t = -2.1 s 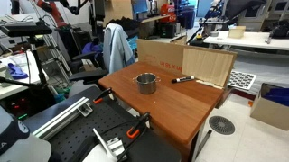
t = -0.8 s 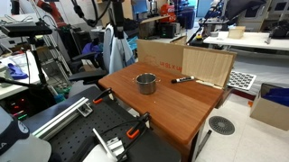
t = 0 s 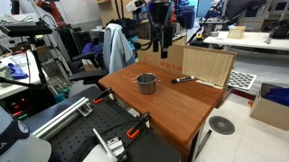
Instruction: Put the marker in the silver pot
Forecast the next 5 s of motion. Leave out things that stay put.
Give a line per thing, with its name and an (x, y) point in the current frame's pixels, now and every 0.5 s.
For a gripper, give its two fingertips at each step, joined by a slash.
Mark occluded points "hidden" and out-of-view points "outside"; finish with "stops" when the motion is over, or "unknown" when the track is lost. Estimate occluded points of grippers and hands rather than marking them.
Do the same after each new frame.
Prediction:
black and white marker: (183, 80) (183, 80) (183, 80) (183, 80) (183, 80) (183, 80) (183, 80) (185, 75) (182, 63) (174, 55) (167, 54)
gripper: (164, 58)/(156, 52) (180, 68)/(171, 61) (187, 79)/(178, 71) (192, 81)/(184, 74) (192, 82)/(185, 75) (192, 85)/(187, 79) (192, 83)/(190, 81) (193, 79)/(191, 77) (190, 64)/(188, 62) (184, 54)/(182, 53) (175, 50)/(173, 49)

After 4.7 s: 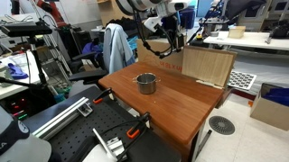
black and white marker: (170, 53) (164, 54) (158, 56) (153, 63) (149, 69) (150, 69) (151, 69) (151, 73) (152, 76) (150, 78) (148, 79)
gripper: (180, 52)/(178, 51) (171, 50)/(169, 49) (165, 55)/(164, 54) (162, 60)/(160, 58) (157, 68)/(156, 66) (158, 67)/(156, 65) (159, 68)/(158, 67) (160, 76)/(158, 74) (161, 76)/(159, 74) (161, 77)/(158, 73) (161, 78)/(156, 72)

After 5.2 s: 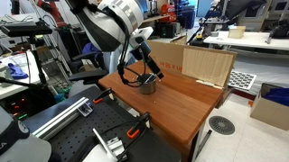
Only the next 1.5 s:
gripper: (162, 77)/(157, 70) (166, 63)/(162, 56) (163, 63)/(160, 56) (163, 63)/(160, 56)

